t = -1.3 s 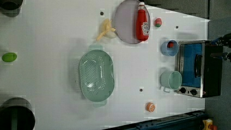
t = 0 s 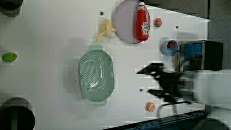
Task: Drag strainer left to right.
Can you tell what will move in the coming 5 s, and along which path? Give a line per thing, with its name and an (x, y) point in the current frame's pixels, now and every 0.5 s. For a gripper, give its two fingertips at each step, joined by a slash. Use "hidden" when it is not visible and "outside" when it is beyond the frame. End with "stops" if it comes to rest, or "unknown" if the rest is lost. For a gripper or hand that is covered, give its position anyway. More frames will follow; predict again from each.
green strainer: (96, 76) (96, 76) (96, 76) (100, 72) (101, 70) (103, 72) (110, 71) (121, 71) (133, 70) (140, 69) (147, 68)
black robot gripper: (136, 73)/(148, 91) (118, 72)/(126, 90) (99, 71)/(104, 89) (99, 65)/(102, 82) (103, 62)/(106, 79) (105, 66)/(107, 83) (115, 64)/(117, 80) (126, 63)/(128, 79) (136, 64)/(138, 79) (143, 62)/(145, 77) (151, 62)/(152, 76)

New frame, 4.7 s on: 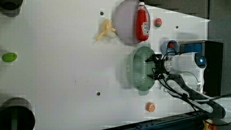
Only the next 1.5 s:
green strainer: (142, 69) (152, 68) (155, 68) (155, 68)
black robot gripper: (145, 61)/(147, 76) (155, 62)/(156, 76) (159, 62)/(161, 76) (180, 60)/(186, 75)

